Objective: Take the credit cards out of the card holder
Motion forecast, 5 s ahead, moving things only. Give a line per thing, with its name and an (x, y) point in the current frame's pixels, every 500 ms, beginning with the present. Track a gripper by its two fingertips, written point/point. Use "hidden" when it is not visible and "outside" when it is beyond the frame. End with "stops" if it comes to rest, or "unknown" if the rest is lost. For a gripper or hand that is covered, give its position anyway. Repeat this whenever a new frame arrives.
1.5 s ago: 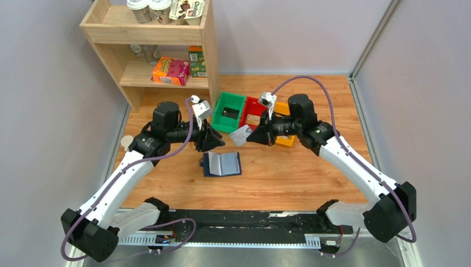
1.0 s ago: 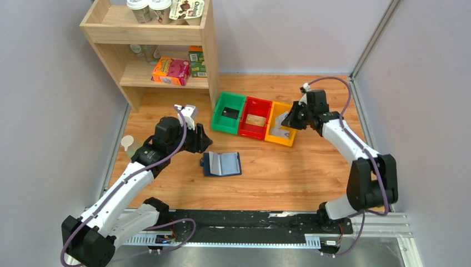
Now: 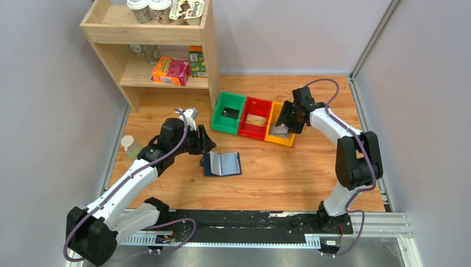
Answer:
robot's left gripper: (208, 144)/(215, 145) (221, 149)/(228, 149) (219, 159)/(221, 159) (212, 168)/(213, 168) (215, 167)/(216, 166) (215, 168)/(216, 168) (205, 165)/(206, 165) (206, 166)/(207, 165) (212, 159)/(213, 159) (219, 160)/(222, 159) (222, 161)/(225, 159)
robot's right gripper: (276, 125)/(287, 130) (257, 131)/(267, 133) (235, 153)/(241, 153) (230, 164)/(236, 164) (227, 161)/(234, 161) (218, 159)/(227, 158) (211, 164)/(220, 163) (212, 160)/(219, 160) (220, 152)/(223, 152) (235, 156)/(238, 156) (236, 158)/(238, 158)

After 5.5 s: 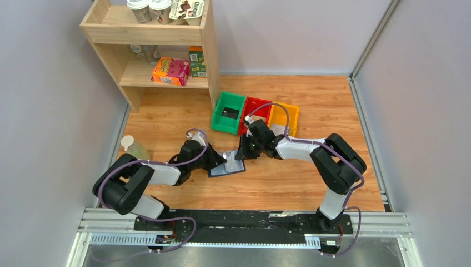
silver credit card: (232, 162) (231, 163) (229, 164) (229, 164) (228, 165) (225, 166) (223, 167) (217, 166) (209, 159) (223, 147) (230, 151)
robot's left gripper: (225, 161)/(226, 160) (223, 163)/(223, 163) (220, 165)/(220, 165) (220, 166)/(220, 166) (219, 166)/(219, 166) (216, 167)/(216, 167) (216, 167)/(218, 166) (211, 165)/(211, 165) (202, 158)/(202, 158) (221, 145)/(221, 145) (229, 150)/(229, 150)
robot's right gripper: (236, 158)/(238, 158) (235, 158)/(238, 158) (235, 158)/(238, 157) (229, 159)/(230, 159) (231, 161)/(231, 161) (231, 161)/(231, 161) (231, 160)/(231, 160) (232, 159)/(232, 159) (237, 155)/(244, 154) (240, 145)/(248, 133) (237, 147)/(238, 143)

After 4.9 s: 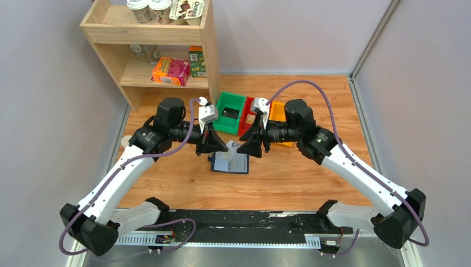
silver credit card: (230, 150) (237, 146) (264, 129) (284, 128) (280, 131) hidden (280, 131) stops
robot's left gripper: (228, 149)/(228, 149) (227, 147)/(228, 149) (203, 134)/(211, 140) (201, 141)/(212, 144) (210, 146)/(220, 147) (221, 150)/(230, 151) (224, 160)/(227, 160) (227, 163)/(228, 162) (227, 163)/(228, 162) (224, 166)/(226, 165) (214, 164)/(220, 163)
robot's right gripper: (237, 149)/(240, 139) (237, 148)/(237, 148) (280, 122)/(280, 122) (287, 126)/(287, 126) (280, 124)/(290, 129) (259, 130)/(272, 132) (240, 151)/(247, 152) (237, 156)/(243, 157) (236, 157)/(241, 158) (228, 155)/(234, 156) (233, 153)/(242, 154)

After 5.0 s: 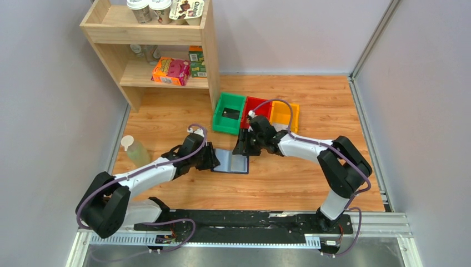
robot's right gripper: (233, 153)/(242, 154) (235, 154)/(243, 155) (232, 156)/(240, 157) (215, 156)/(223, 156) (232, 148)/(244, 147) (237, 152)/(248, 152) (236, 155)/(245, 154) (235, 155)/(244, 154) (232, 155)/(244, 154) (225, 152)/(241, 150) (238, 149)/(245, 148)

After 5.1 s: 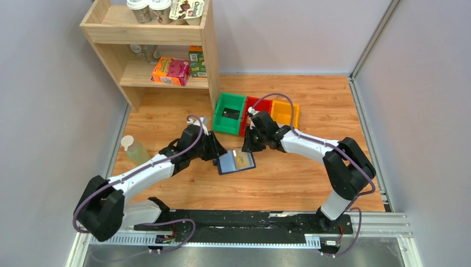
robot's left gripper: (222, 153)/(226, 151) (229, 154)/(235, 152) (232, 158)/(237, 156) (235, 158)/(238, 157) (235, 159)/(237, 158) (234, 159)/(237, 158) (235, 159)/(237, 158) (235, 159)/(235, 159) (232, 162)/(232, 162) stops

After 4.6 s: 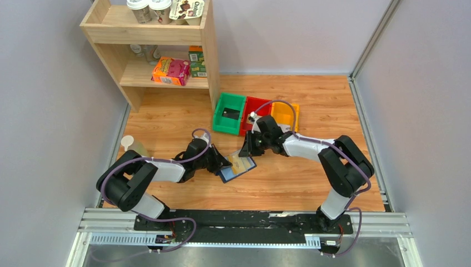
gold credit card: (238, 162) (237, 163) (236, 164) (232, 165) (225, 160) (225, 140) (228, 125) (230, 120) (241, 118) (252, 116) (256, 119)
robot's left gripper: (231, 164)/(231, 164) (231, 164)/(231, 164) (230, 165)/(231, 164) (229, 165)/(229, 165) (220, 161)/(220, 161) (221, 143)/(221, 143) (225, 126)/(225, 126) (225, 123)/(225, 123) (219, 125)/(221, 125) (201, 134)/(213, 134) (190, 151)/(203, 151)
robot's right gripper: (239, 155)/(241, 155) (242, 157)/(242, 157) (242, 157)/(242, 157) (242, 157)/(243, 157) (243, 152)/(246, 153) (243, 131)/(253, 132) (235, 137)/(240, 137) (232, 130)/(234, 130) (239, 120)/(239, 120) (259, 112)/(259, 112) (255, 120)/(255, 120)

